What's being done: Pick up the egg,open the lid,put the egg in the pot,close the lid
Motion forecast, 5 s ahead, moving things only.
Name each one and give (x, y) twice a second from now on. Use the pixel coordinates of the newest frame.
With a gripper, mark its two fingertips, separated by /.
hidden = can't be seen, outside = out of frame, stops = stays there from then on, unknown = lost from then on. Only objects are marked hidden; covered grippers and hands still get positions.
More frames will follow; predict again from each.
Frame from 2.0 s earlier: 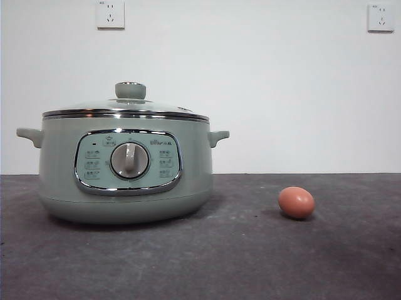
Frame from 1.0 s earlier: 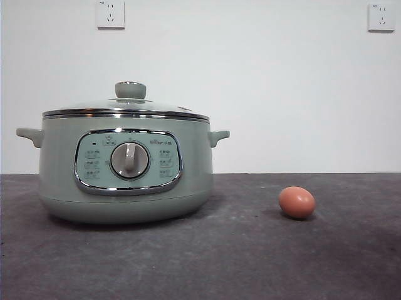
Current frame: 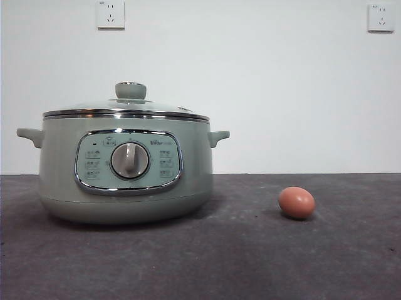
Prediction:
glass pot lid with knob: (127, 106) (127, 106) (127, 106) (127, 106) (127, 106) (127, 106) (127, 106) (127, 106) (127, 106) (119, 52) hidden
left gripper: outside outside outside outside outside (93, 56)/(135, 37) (109, 92)/(150, 83) (116, 100)/(151, 96) (119, 98)/(146, 97) (106, 36)/(135, 34) outside

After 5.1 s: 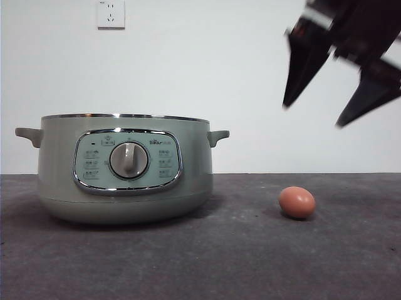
brown egg: (296, 202) (296, 202) (296, 202) (291, 169) (209, 67) (148, 62) hidden hidden hidden hidden hidden
right gripper: (285, 107)/(338, 126) (272, 191)/(325, 195) (275, 208)/(310, 204) (272, 173)/(304, 169) (193, 68)/(223, 72) (128, 95)/(155, 101) (121, 133)/(150, 135) (115, 123)/(152, 124) (135, 22)/(174, 36) outside outside

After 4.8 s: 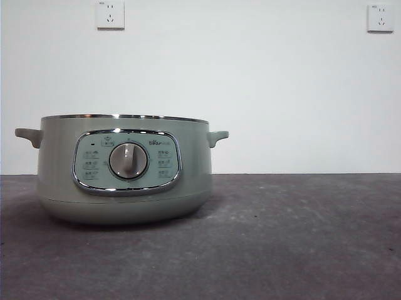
glass pot lid with knob: hidden hidden (107, 24) (126, 69) (132, 98) (117, 99) (119, 100) (121, 103) (122, 104) (124, 105) (126, 106)
left gripper: outside outside outside (120, 61)/(149, 60) (124, 82)/(153, 82) (109, 85)/(137, 86) (111, 86)/(139, 87) (114, 92)/(141, 92) (115, 94)/(143, 94) (116, 96)/(144, 96) (117, 98)/(145, 97)

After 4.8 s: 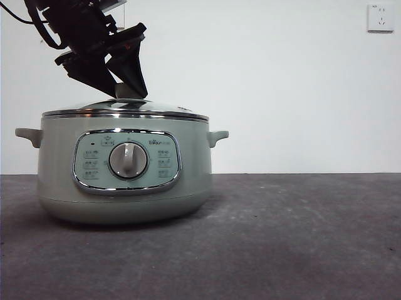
left gripper: (118, 98)/(145, 97) (116, 98)/(145, 97) (113, 97)/(143, 95) (98, 72)/(127, 64) (76, 35)/(107, 23) outside outside outside outside outside outside

